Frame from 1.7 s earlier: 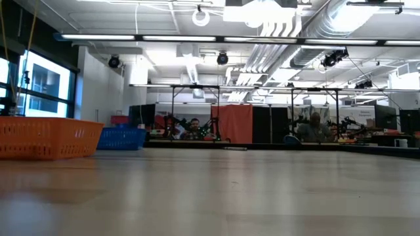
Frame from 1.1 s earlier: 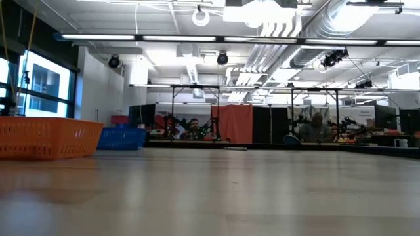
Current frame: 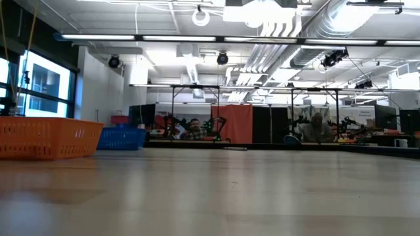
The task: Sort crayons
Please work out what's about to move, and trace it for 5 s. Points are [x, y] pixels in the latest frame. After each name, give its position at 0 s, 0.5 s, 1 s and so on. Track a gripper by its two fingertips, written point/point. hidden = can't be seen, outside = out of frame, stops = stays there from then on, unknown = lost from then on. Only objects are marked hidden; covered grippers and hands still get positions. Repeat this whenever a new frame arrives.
orange crayon: hidden hidden hidden hidden hidden hidden [74, 62] [38, 98] hidden hidden hidden
robot's left gripper: outside outside outside outside outside outside [89, 65]/[89, 65] [56, 108]/[57, 109] [68, 109]/[68, 112] [178, 20]/[180, 15] outside
robot's right gripper: outside outside outside outside outside outside outside outside outside [320, 66]/[322, 66] [249, 97]/[254, 99]

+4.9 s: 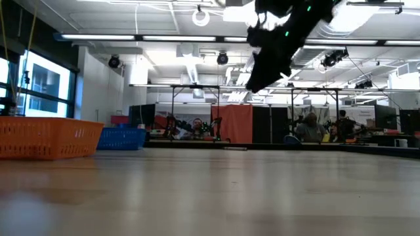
gray crayon: [236, 149] [236, 149] [236, 149] [236, 149] [237, 149] [237, 109] [237, 47] hidden [228, 7] hidden [205, 1]
robot's left gripper: outside [150, 7]/[151, 3] [157, 26]/[160, 24] [157, 26]/[159, 24] [153, 29]/[155, 28] [124, 41]/[127, 40] [97, 68]/[100, 70] [138, 8]/[143, 6] outside outside outside
robot's right gripper: [249, 89]/[254, 92] [243, 131]/[249, 133] [231, 142]/[235, 141] [232, 152]/[235, 152] [234, 153]/[235, 153] [235, 118]/[235, 118] [233, 37]/[233, 37] outside [212, 10]/[212, 10] outside outside

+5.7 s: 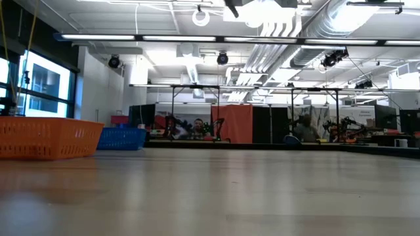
gray crayon: [230, 5] [240, 2] hidden hidden hidden hidden hidden hidden hidden [177, 16] hidden

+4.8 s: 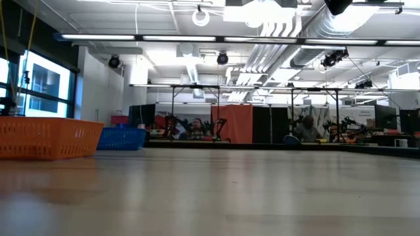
robot's right gripper: outside outside outside outside outside [328, 11]/[320, 29] outside outside outside outside [355, 19]/[355, 19]

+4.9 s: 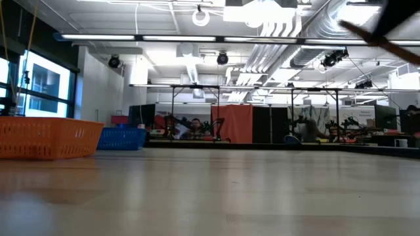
robot's right gripper: [384, 56]/[384, 56] outside outside outside outside outside outside outside outside outside outside

